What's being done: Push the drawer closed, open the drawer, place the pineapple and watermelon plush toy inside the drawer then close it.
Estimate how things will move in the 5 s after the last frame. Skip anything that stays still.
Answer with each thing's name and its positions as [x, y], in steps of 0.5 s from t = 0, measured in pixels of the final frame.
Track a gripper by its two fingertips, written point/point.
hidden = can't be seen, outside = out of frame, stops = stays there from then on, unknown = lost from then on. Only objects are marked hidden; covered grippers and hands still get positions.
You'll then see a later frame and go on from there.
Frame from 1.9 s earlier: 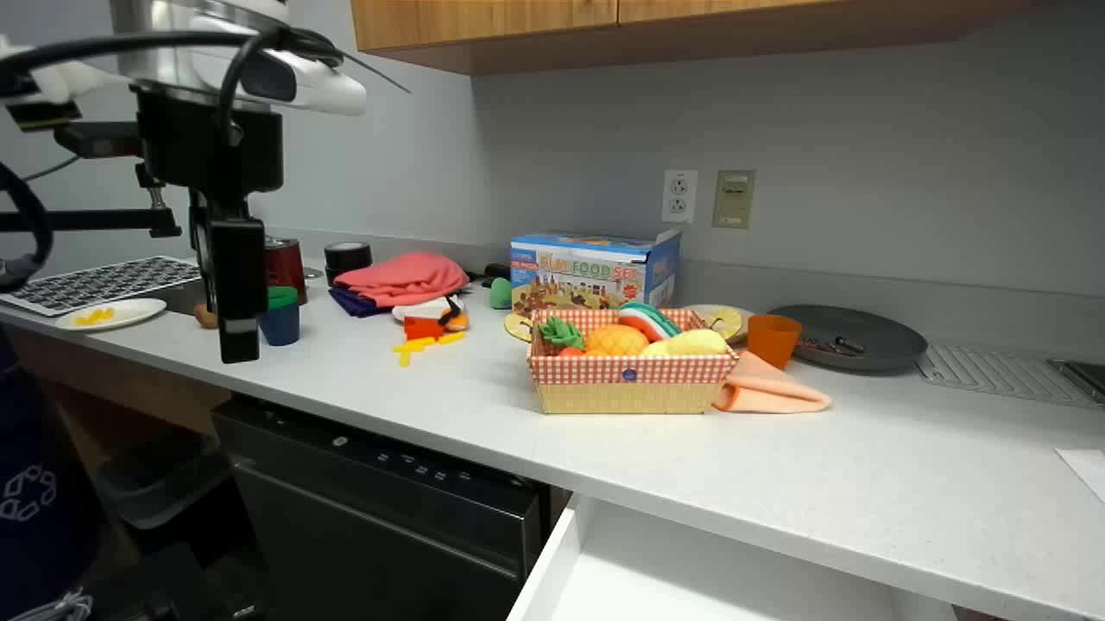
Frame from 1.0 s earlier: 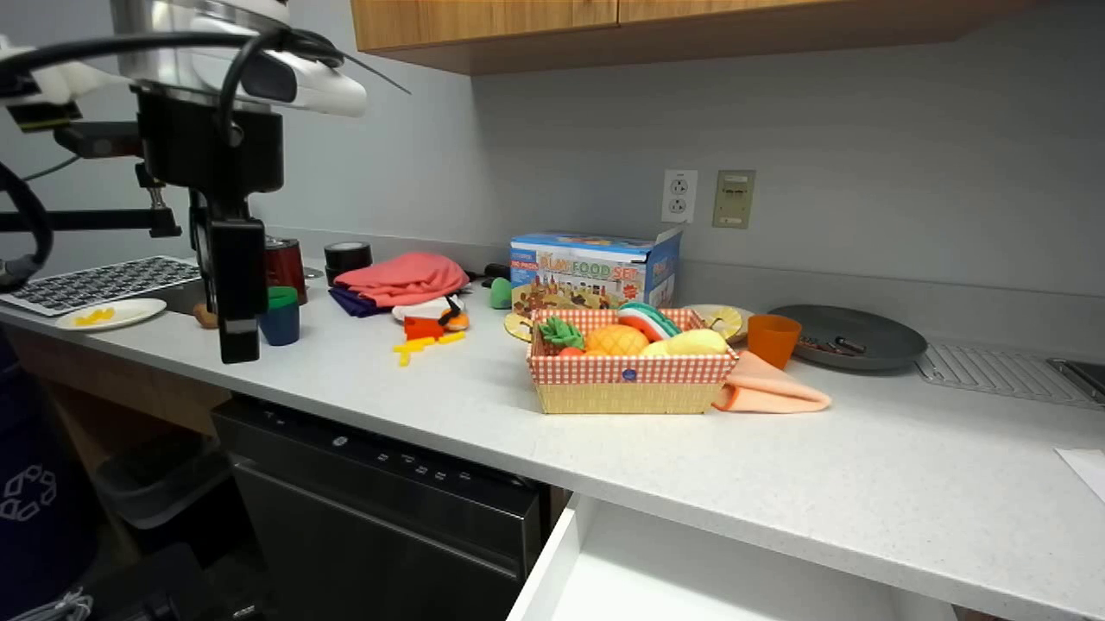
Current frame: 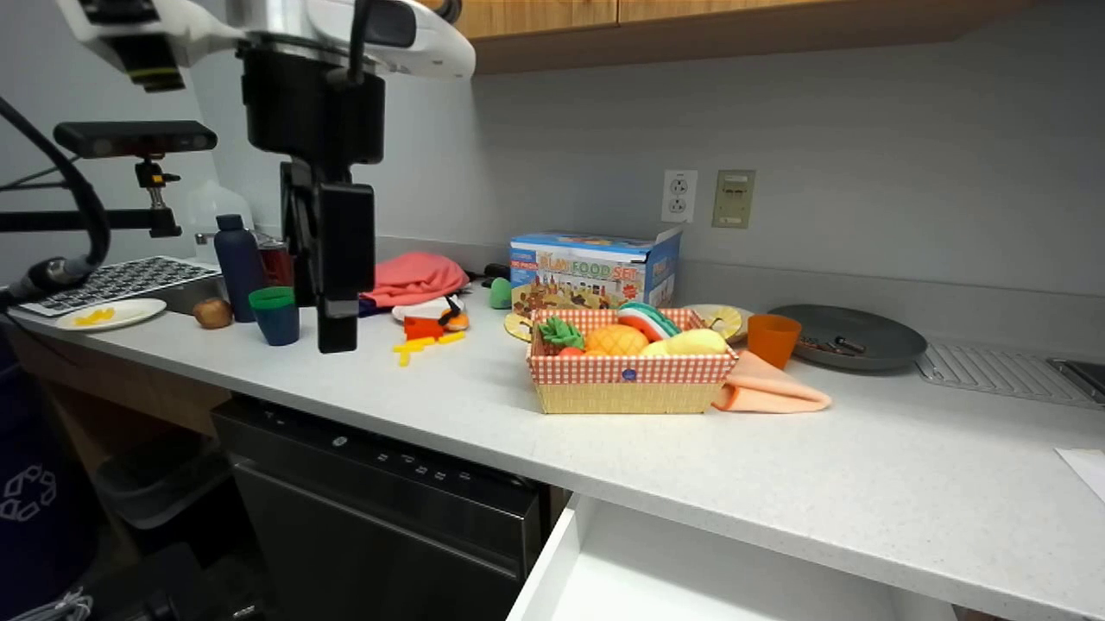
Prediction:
gripper: [340, 348]/[313, 308] [353, 356]/[327, 314] [490, 462]/[445, 407] [636, 619]/[558, 528] outside/[569, 534] outside outside outside outside outside outside

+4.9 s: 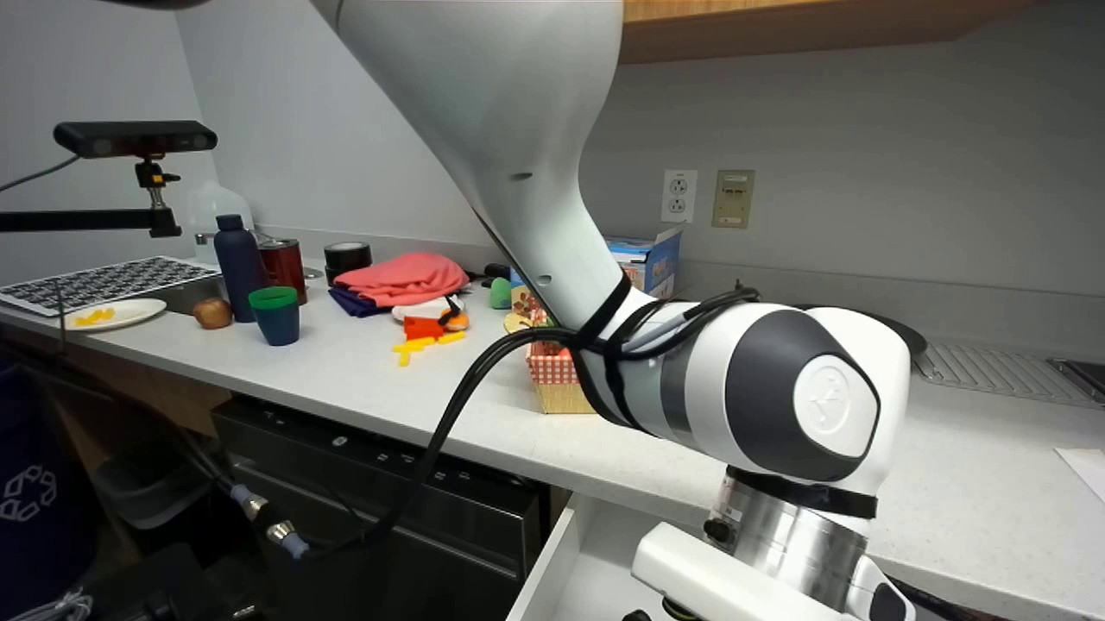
white drawer with wooden front: [725, 604] [725, 604] [725, 602] [727, 592] [729, 582] [731, 578] stops
gripper: outside outside outside outside outside/[691, 618] [778, 610]/[689, 580] [785, 605]/[695, 577] [722, 593]/[632, 566] [643, 551]/[555, 541] [622, 486]/[530, 491] [620, 490]/[528, 495]

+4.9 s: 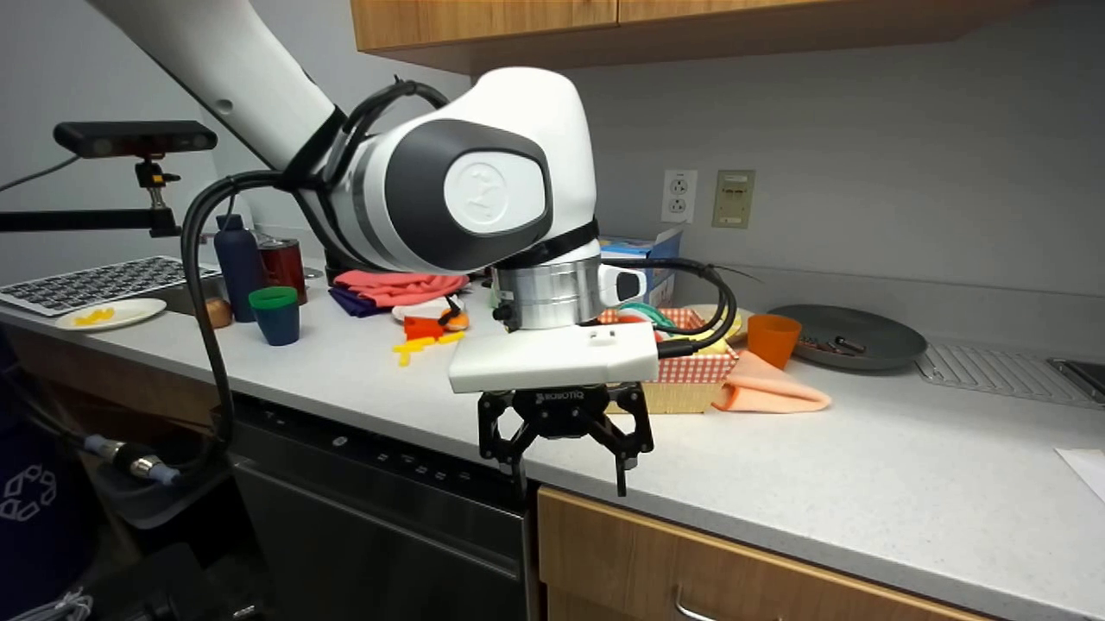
gripper: [620, 490]/[528, 495] [620, 491]/[528, 495] [649, 511]/[559, 498] [703, 561]/[616, 537] outside/[651, 609] outside/[657, 605] outside/[682, 606] outside outside outside outside

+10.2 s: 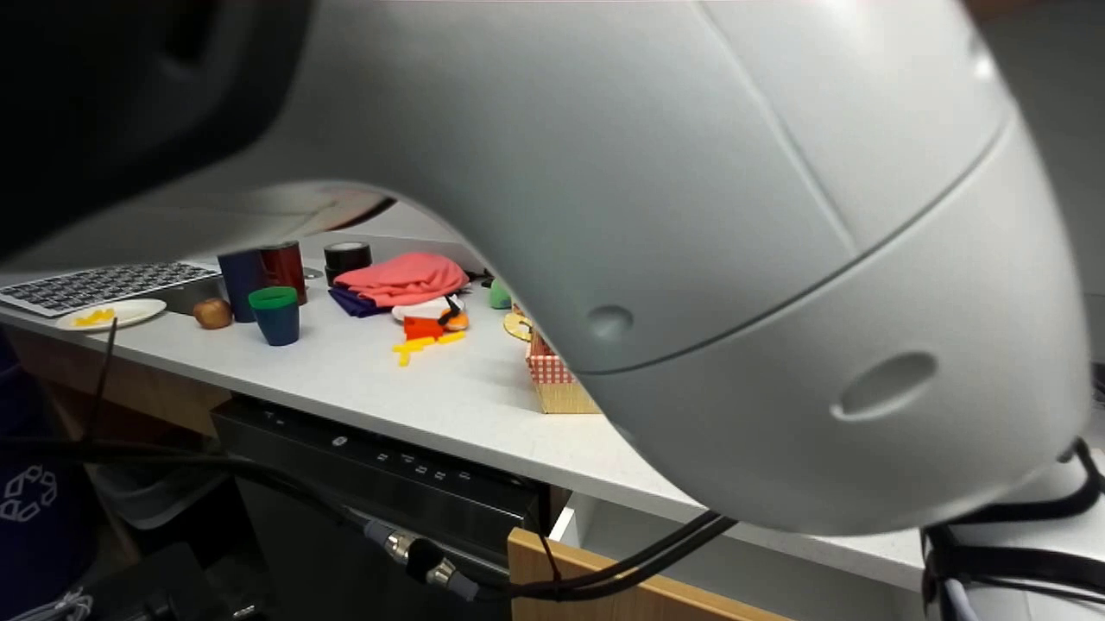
gripper: outside outside outside outside outside outside outside outside [707, 579]/[608, 539] [725, 540]/[633, 512] [733, 573]/[643, 543]

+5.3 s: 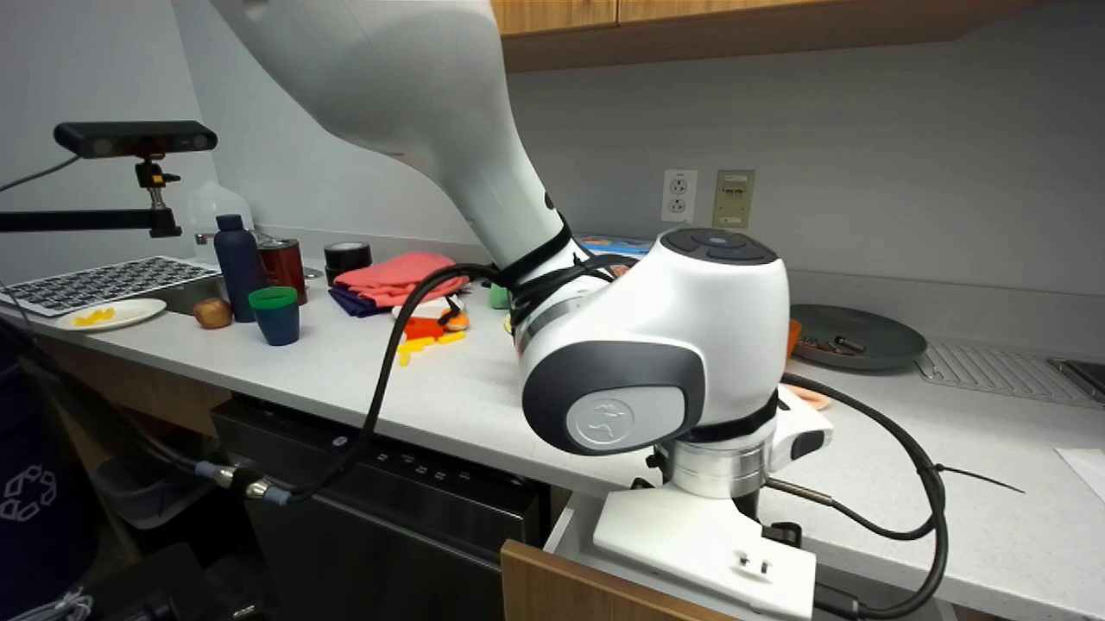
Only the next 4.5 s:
gripper: [754, 603]/[661, 570] outside/[685, 615] outside outside [712, 524]/[609, 516] [667, 459]/[571, 464] [680, 402]/[590, 417] [669, 293]/[601, 318] [652, 284]/[597, 308] [656, 317]/[604, 339]

